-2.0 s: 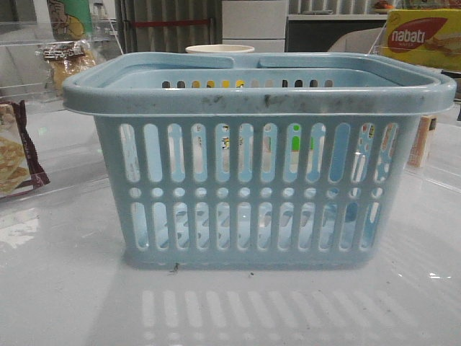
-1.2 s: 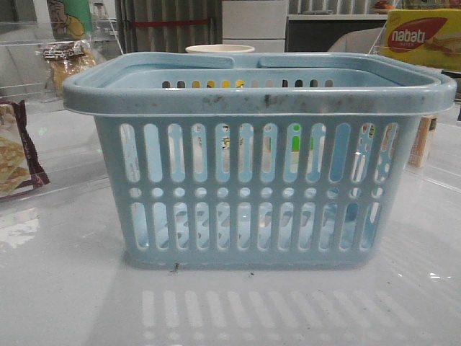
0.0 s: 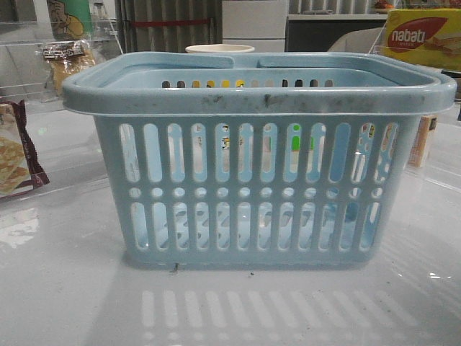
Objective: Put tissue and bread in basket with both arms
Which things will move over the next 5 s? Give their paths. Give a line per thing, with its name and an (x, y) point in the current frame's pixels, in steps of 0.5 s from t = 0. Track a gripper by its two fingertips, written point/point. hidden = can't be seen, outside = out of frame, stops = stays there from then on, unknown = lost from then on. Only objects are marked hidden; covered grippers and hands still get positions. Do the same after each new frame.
black tissue pack: hidden hidden hidden hidden hidden hidden hidden (321, 6) (287, 125) (313, 209) (319, 220)

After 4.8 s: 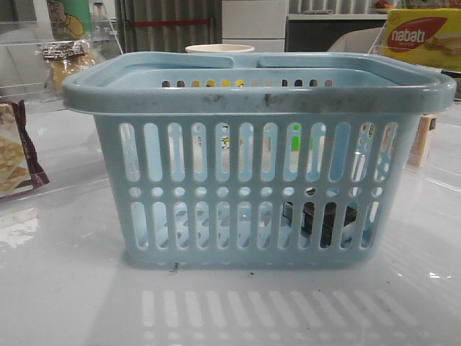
bread in clear wrapper: (70, 67) (70, 67) (70, 67) (70, 67) (70, 67) (71, 66) (56, 23) hidden (243, 52) (232, 130) (224, 182)
left gripper: outside outside outside (2, 52)/(63, 61) (14, 61)/(72, 61) (40, 69)/(72, 69) outside outside (220, 35)/(248, 38) outside outside

